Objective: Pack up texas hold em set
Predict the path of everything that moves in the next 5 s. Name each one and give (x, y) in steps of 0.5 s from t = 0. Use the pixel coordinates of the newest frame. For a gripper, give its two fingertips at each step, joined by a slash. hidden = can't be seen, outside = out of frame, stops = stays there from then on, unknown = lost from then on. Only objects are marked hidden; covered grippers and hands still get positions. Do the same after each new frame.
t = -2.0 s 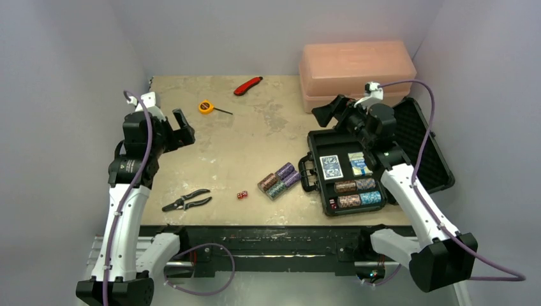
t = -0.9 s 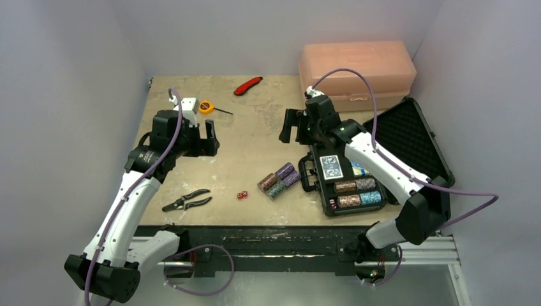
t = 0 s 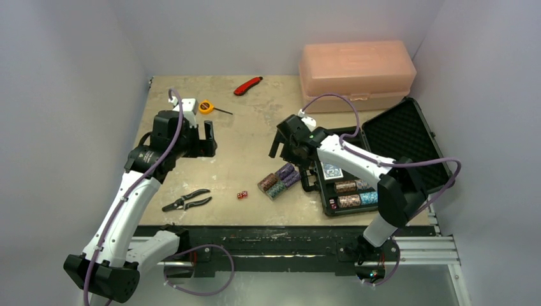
robot's right gripper: (273, 155)/(295, 163) (274, 161)/(292, 169) (273, 162)/(291, 170) (274, 165)/(289, 171) (275, 163)/(282, 165) (272, 157)/(281, 158) (275, 159)/(287, 159) stops

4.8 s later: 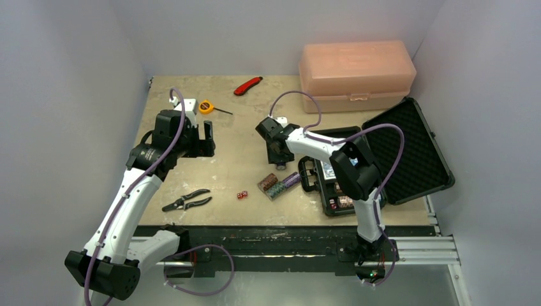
purple poker chip stack: (281, 161) (282, 161) (286, 153) (306, 149) (321, 147) (327, 146) stops
robot's right gripper: (276, 161)/(286, 160) (276, 161)/(286, 160) (281, 149)/(291, 150) (304, 138)/(313, 143) (319, 137)/(327, 144) (331, 140)/(337, 148) (329, 142)/(334, 150) (330, 142)/(334, 150) (329, 145)/(333, 153) stops

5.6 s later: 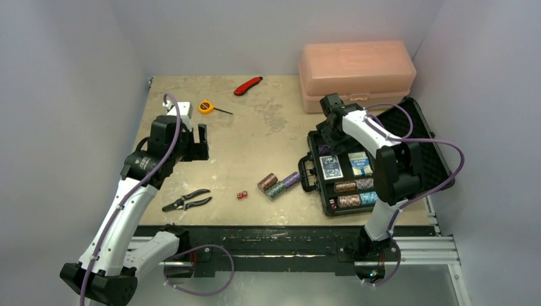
robot's right gripper: (322, 136)/(331, 153) (321, 132)/(333, 149) (334, 130)/(345, 142) (347, 142)/(349, 144) (344, 146)/(344, 146) (339, 148)/(339, 148) (338, 147)/(340, 149) (327, 137)/(345, 148) (330, 127)/(350, 140) (306, 139)/(329, 149) (294, 161)/(313, 176)

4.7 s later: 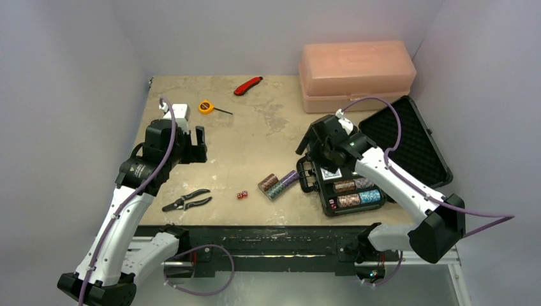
purple poker chip stack: (289, 178) (289, 178) (289, 179) (289, 179) (289, 178) (289, 178) (289, 178) (290, 178) (291, 174) (292, 160) (303, 153)
green poker chip stack: (275, 190) (275, 190) (275, 190) (275, 190) (275, 190) (275, 190) (275, 190) (276, 192) (280, 195) (286, 202) (296, 211)
robot's right gripper: (299, 151)/(320, 164) (289, 167)/(307, 183) (286, 174)/(302, 190) (280, 173)/(291, 185) (285, 172)/(293, 181) (285, 174)/(292, 182) (283, 172)/(292, 183) (286, 177)/(293, 184) (286, 172)/(293, 179) (287, 153)/(295, 159) (303, 144)/(311, 149)

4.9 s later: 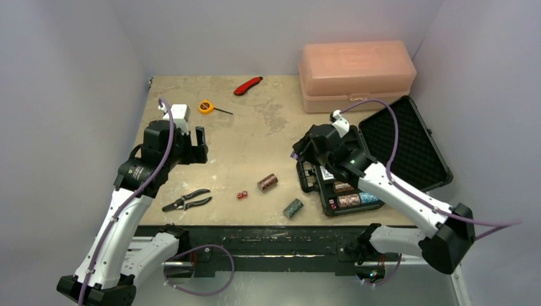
purple poker chip stack: (299, 152) (315, 156) (326, 150) (342, 150) (349, 145) (346, 144) (342, 145) stops
green poker chip stack: (292, 208) (306, 221) (312, 231) stops
robot's right gripper: (296, 145)/(304, 150) (315, 149)/(324, 155) (331, 150)/(339, 158) (343, 145)/(349, 154) (350, 138)/(356, 147) (346, 137)/(351, 146) (342, 138)/(346, 147) (340, 138)/(344, 147) (336, 136)/(343, 149) (334, 132)/(343, 150) (333, 131)/(344, 147)

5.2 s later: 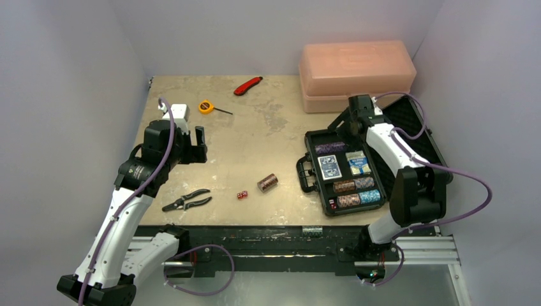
purple poker chip stack: (325, 149) (325, 149) (325, 149) (326, 150) (331, 149) (341, 148) (346, 147) hidden hidden hidden (346, 147)
purple poker chip stack: (342, 146) (342, 146) (343, 146) (343, 146) (349, 146) (359, 147) (364, 147) hidden (364, 147) stops
robot's right gripper: (330, 131)/(343, 145) (312, 132)/(323, 135) (310, 142)/(314, 143) (312, 148)/(313, 148) (313, 149)/(315, 150) (325, 146)/(328, 147) (325, 142)/(336, 146) (313, 147)/(336, 153) (311, 167)/(335, 171) (308, 197)/(333, 200) (302, 218)/(327, 220)

